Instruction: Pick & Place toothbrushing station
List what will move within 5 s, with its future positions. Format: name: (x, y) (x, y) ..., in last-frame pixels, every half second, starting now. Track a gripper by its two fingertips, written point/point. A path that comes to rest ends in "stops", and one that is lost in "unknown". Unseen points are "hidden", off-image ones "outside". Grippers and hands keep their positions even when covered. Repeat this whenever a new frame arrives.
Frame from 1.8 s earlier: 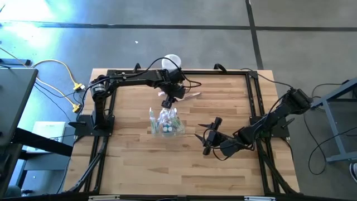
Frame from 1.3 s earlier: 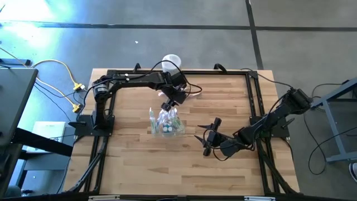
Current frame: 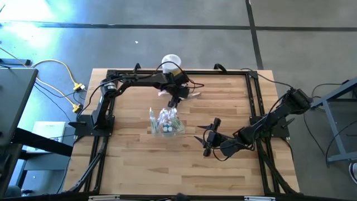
wrapped pink toothbrush: (187, 98) (186, 97) (186, 98) (186, 98) (187, 99) (190, 98) (194, 91) (183, 99) (164, 139) (149, 151) (148, 135)
robot's left gripper: (184, 95)/(182, 100) (183, 95)/(181, 100) (183, 94)/(182, 99) (181, 97)/(181, 98) (181, 98)/(181, 98) (186, 96)/(186, 96) (189, 92)/(189, 92) (175, 90)/(175, 90) (162, 133)/(162, 133) (149, 150)/(149, 150) (143, 132)/(143, 132)
robot's right gripper: (194, 136)/(198, 127) (194, 136)/(197, 127) (194, 136)/(197, 127) (194, 137)/(197, 128) (194, 137)/(197, 128) (196, 138)/(199, 129) (202, 142)/(206, 133) (203, 143)/(207, 134) (203, 143)/(207, 133) (203, 142)/(207, 133) (200, 140)/(205, 130)

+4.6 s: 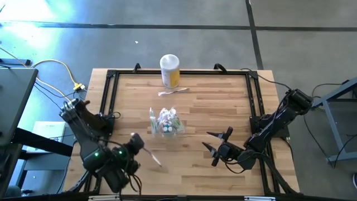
wrapped pink toothbrush: (147, 151) (149, 131) (147, 126) (146, 122) (146, 118) (148, 120) (151, 121) (153, 123) (154, 124) (153, 126) (152, 128)
robot's left gripper: (144, 147)/(144, 147) (144, 129)/(144, 129) (146, 123)/(145, 123) (144, 119)/(143, 119) (144, 115)/(144, 115) (145, 117)/(145, 118) (147, 120)/(147, 120) (151, 122)/(151, 122) (154, 126)/(153, 127) (156, 126)/(151, 126) (159, 130)/(152, 130)

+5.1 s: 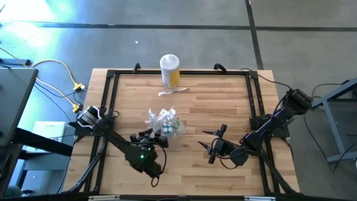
wrapped purple toothbrush: (173, 92) (173, 92) (173, 92) (173, 92) (173, 92) (173, 92) (173, 92) (176, 89) (180, 90) (181, 99) (182, 107)
robot's left gripper: (160, 129)/(153, 129) (152, 112)/(151, 120) (131, 88)/(134, 97) (141, 100)/(142, 108) (147, 107)/(148, 114) (148, 105)/(149, 113) (148, 106)/(149, 114) (148, 107)/(148, 114) (147, 108)/(148, 115) (146, 111)/(146, 119) (136, 109)/(136, 116)
robot's right gripper: (199, 141)/(202, 132) (195, 135)/(199, 126) (192, 104)/(195, 97) (188, 86)/(191, 80) (183, 90)/(185, 83) (185, 91)/(187, 85) (186, 91)/(189, 86) (189, 89)/(189, 89) (197, 95)/(197, 95) (206, 104)/(206, 104) (208, 112)/(208, 112)

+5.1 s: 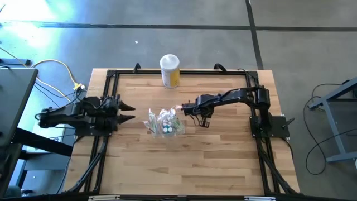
wrapped purple toothbrush: (182, 108) (190, 109) (197, 108) (190, 124) (179, 130) (174, 129) (173, 129) (171, 129) (170, 134) (171, 147) (172, 147)
robot's left gripper: (136, 109)/(136, 116) (142, 114)/(141, 121) stops
robot's right gripper: (209, 112)/(209, 112) (215, 113)/(215, 113) (218, 114)/(218, 114) (198, 126)/(198, 125) (185, 131)/(185, 131) (181, 129)/(181, 129) (180, 127)/(180, 127) (181, 128)/(181, 127) (181, 130)/(182, 127) (182, 129)/(182, 126) (190, 123)/(190, 119)

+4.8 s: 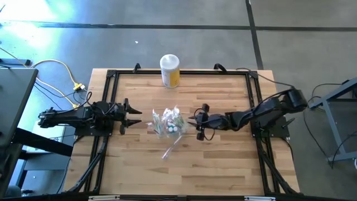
wrapped purple toothbrush: (172, 147) (172, 147) (172, 147) (173, 147) (173, 147) (173, 147) (174, 147) (178, 149) (182, 151) (185, 144) (185, 131)
robot's right gripper: (187, 122)/(188, 119) (185, 134)/(185, 130) (176, 144)/(173, 135) (174, 147)/(170, 140) (175, 152)/(171, 146) (176, 151)/(172, 145) (179, 154)/(175, 148) (180, 152)/(180, 151) (181, 153)/(181, 153) (187, 145)/(187, 145) (187, 130)/(187, 129)

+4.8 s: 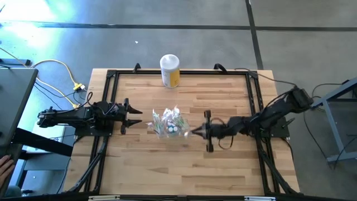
wrapped purple toothbrush: (186, 133) (182, 128) (178, 123) stops
robot's right gripper: (190, 135)/(190, 134) (184, 125)/(184, 125) (182, 123)/(182, 123) (182, 123)/(182, 123) (184, 125)/(184, 124) (189, 125)/(192, 116) (211, 130)/(211, 126) (217, 130)/(216, 129) (222, 120)/(222, 120) (225, 111)/(225, 111) (225, 118)/(225, 118)

